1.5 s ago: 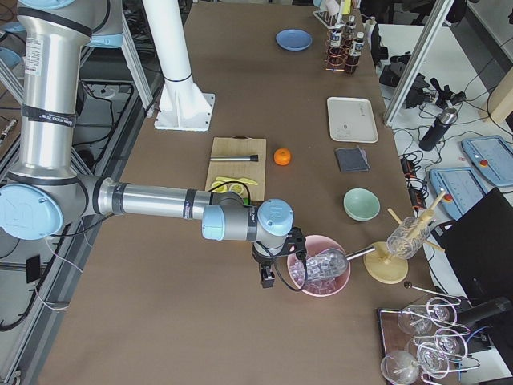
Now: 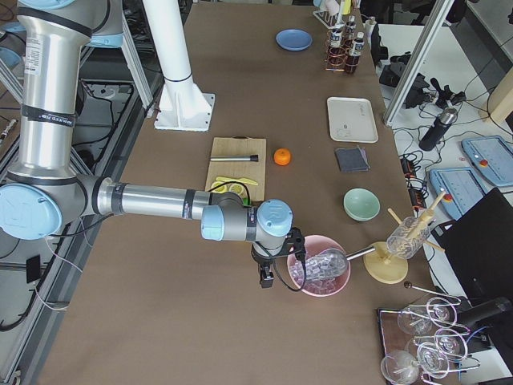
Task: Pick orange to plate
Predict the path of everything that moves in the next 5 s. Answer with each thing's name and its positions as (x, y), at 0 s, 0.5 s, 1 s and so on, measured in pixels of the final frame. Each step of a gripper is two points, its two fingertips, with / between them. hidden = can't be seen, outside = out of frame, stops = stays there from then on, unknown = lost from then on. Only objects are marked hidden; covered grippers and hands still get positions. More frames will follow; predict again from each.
robot's left gripper: outside/(268, 2) outside/(268, 2) outside/(269, 2) outside/(268, 1) outside/(268, 0) outside outside/(269, 0) (277, 0)/(276, 6) (285, 13)/(284, 19) (288, 22)/(287, 29) (289, 28)/(288, 34)
robot's right gripper: (258, 254)/(263, 281) (258, 253)/(263, 280) (260, 250)/(265, 277) (260, 250)/(265, 277) (262, 246)/(268, 273) (259, 244)/(265, 271) (258, 246)/(263, 273) (261, 244)/(268, 271) stops

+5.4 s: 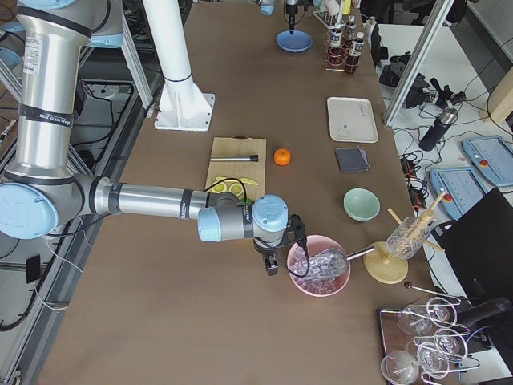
blue plate: (294, 41) (297, 48) (293, 61) (277, 87) (267, 104) (266, 109) (266, 112) stops
orange fruit: (282, 156) hidden hidden hidden (282, 156) (282, 156) (282, 156) (282, 156) (282, 156) (284, 137) (281, 120)
robot's left gripper: (289, 33)/(289, 35) (294, 34)/(294, 34) (289, 50)/(289, 50) (270, 78)/(271, 78) (260, 95)/(261, 95) (261, 98)/(261, 98) (261, 98)/(261, 99) (260, 96)/(262, 99) (261, 93)/(265, 99) (265, 88)/(269, 93) (277, 72)/(280, 77)
robot's right gripper: (262, 241)/(269, 268) (270, 223)/(276, 248) (285, 177)/(290, 200) (290, 146)/(292, 165) (284, 137)/(286, 154) (281, 138)/(282, 154) (279, 145)/(281, 160) (281, 147)/(284, 162) (282, 150)/(285, 164) (285, 135)/(287, 147) (283, 104)/(283, 116)

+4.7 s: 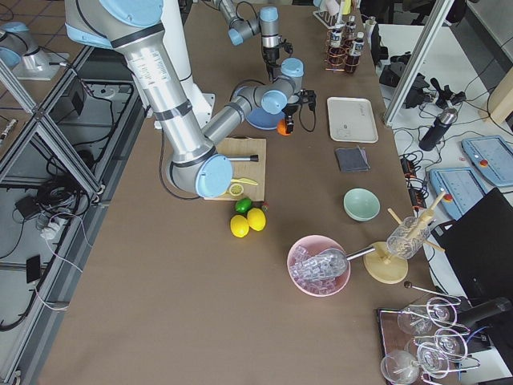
orange fruit: (285, 127) (278, 116) (272, 109) stops
robot's left gripper: (270, 82)/(274, 87) (280, 67)/(283, 72) (282, 63)/(284, 69) (282, 63)/(285, 68) (286, 57)/(289, 62) (288, 41)/(288, 47) (282, 15)/(281, 21) (277, 9)/(277, 15) (280, 8)/(280, 13) (282, 7)/(282, 13) (286, 3)/(285, 9)
robot's right gripper: (286, 121)/(287, 133) (279, 101)/(279, 112) (273, 105)/(273, 115) (271, 106)/(271, 116) (270, 105)/(269, 119) (287, 137)/(289, 153) (288, 192)/(293, 212) (277, 231)/(281, 255) (272, 243)/(277, 270) stops

